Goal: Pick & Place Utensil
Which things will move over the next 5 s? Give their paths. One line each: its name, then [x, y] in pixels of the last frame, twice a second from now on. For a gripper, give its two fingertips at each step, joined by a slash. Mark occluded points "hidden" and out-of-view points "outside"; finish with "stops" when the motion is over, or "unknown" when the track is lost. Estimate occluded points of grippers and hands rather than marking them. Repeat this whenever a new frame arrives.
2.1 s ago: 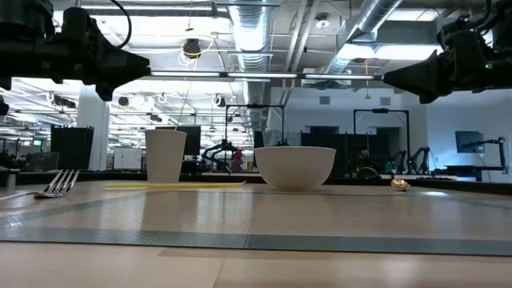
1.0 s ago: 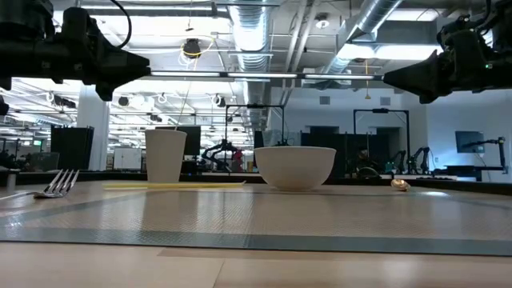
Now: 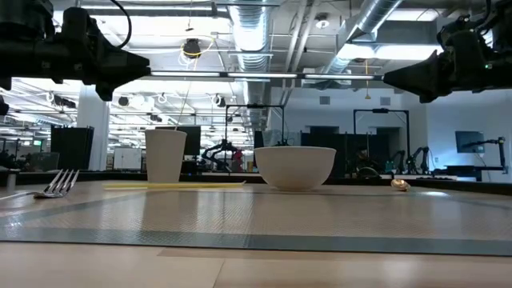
white ribbed bowl: [294, 168] [294, 168] [294, 168] [294, 168] [294, 168] [294, 168] [295, 167] [283, 121] [290, 106] [303, 124] [306, 139]
robot's left gripper: [150, 70]/[149, 63] [150, 64]/[149, 57] [156, 30]/[153, 21] [197, 41]/[197, 34] [197, 45]/[196, 38] [197, 47]/[196, 40] [196, 47]/[196, 41] [196, 47]/[196, 41] [196, 52]/[195, 46] stops
robot's right gripper: [385, 77]/[384, 79] [384, 76]/[384, 81] outside [328, 19]/[326, 24] [288, 113]/[288, 116] [273, 145]/[274, 146] [280, 154]/[281, 155] [267, 94]/[267, 95] [298, 29]/[297, 30] [317, 98]/[315, 99] [327, 99]/[319, 105]

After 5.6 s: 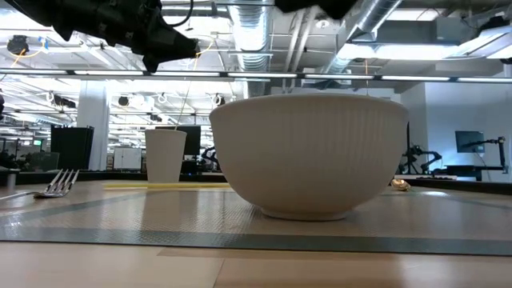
robot's left gripper: [195, 53]/[195, 47] [195, 52]/[195, 45] [194, 46]/[193, 38] [193, 41]/[191, 32] stops
robot's right gripper: outside/[286, 4] outside [369, 94]/[372, 96] [395, 155]/[405, 157] [410, 192]/[423, 192] [403, 185]/[416, 185] [399, 185]/[412, 186] [399, 187]/[412, 188] [400, 188]/[413, 189] [404, 198]/[414, 198] [393, 186]/[395, 186]

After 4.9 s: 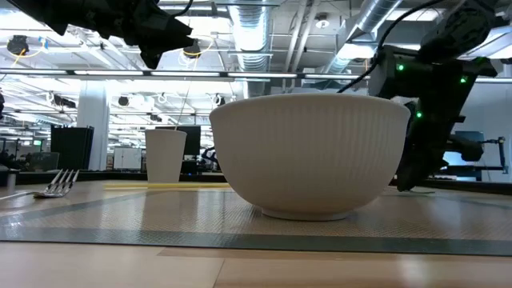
gold spoon with green handle: [393, 187] [387, 188] [387, 188] [387, 188] [387, 188] [386, 188] [385, 188] [385, 187] [359, 140] [318, 64] [324, 26]
robot's left gripper: [193, 42]/[191, 32] [193, 42]/[191, 32] [193, 41]/[191, 32] [193, 41]/[191, 32] [193, 42]/[190, 33] [193, 42]/[190, 33] [193, 42]/[190, 33] [193, 42]/[190, 33] [188, 28]/[183, 17] outside [217, 45]/[217, 45]
robot's right gripper: [399, 190]/[401, 190] [364, 158]/[364, 158] [377, 192]/[381, 192] [375, 188]/[381, 188] [393, 180]/[401, 180] [388, 182]/[396, 182] [377, 184]/[384, 184] [379, 194]/[381, 194] [359, 168]/[360, 168] [316, 67]/[316, 69] [326, 29]/[326, 30]

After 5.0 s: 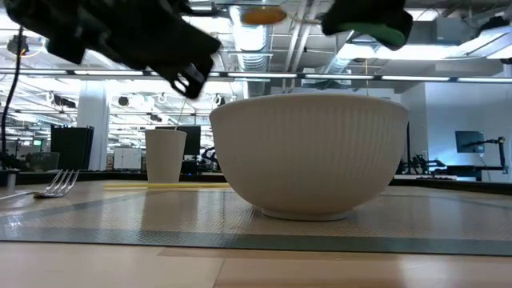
gold spoon with green handle: [324, 26] [378, 43] [395, 60] [398, 67] [385, 79] [370, 99] [365, 118] [374, 125] stops
robot's left gripper: [217, 45]/[217, 45] [242, 67]/[242, 67] [243, 104]/[243, 104] [241, 113]/[241, 113] [241, 114]/[241, 113] [241, 114]/[241, 114] [239, 116]/[239, 116] [239, 116]/[239, 116] [238, 25]/[234, 19] [157, 70]/[154, 59] outside
robot's right gripper: [326, 29]/[326, 30] [380, 49]/[380, 50] [406, 74]/[405, 74] [403, 67]/[401, 70] [373, 85]/[373, 87] [370, 118]/[370, 119] [354, 127]/[355, 130] [343, 126]/[345, 130] [332, 84]/[332, 86] [344, 19]/[343, 21] [317, 20]/[317, 23]

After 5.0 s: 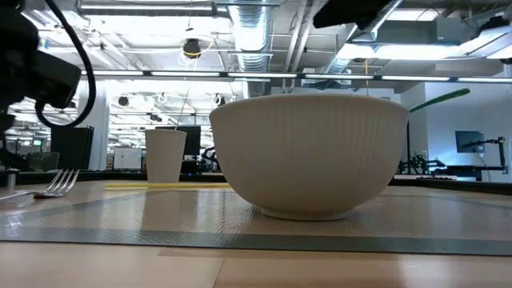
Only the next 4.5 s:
robot's left gripper: outside [5, 215]/[11, 210] outside [5, 180]/[8, 175] [38, 199]/[47, 193] [8, 192]/[18, 183] [4, 178]/[14, 169] outside outside/[4, 196] [16, 200]/[27, 192]
robot's right gripper: [316, 21]/[315, 24] [304, 18]/[303, 21] [303, 21]/[303, 23] [305, 18]/[303, 21] [305, 20]/[304, 22] stops

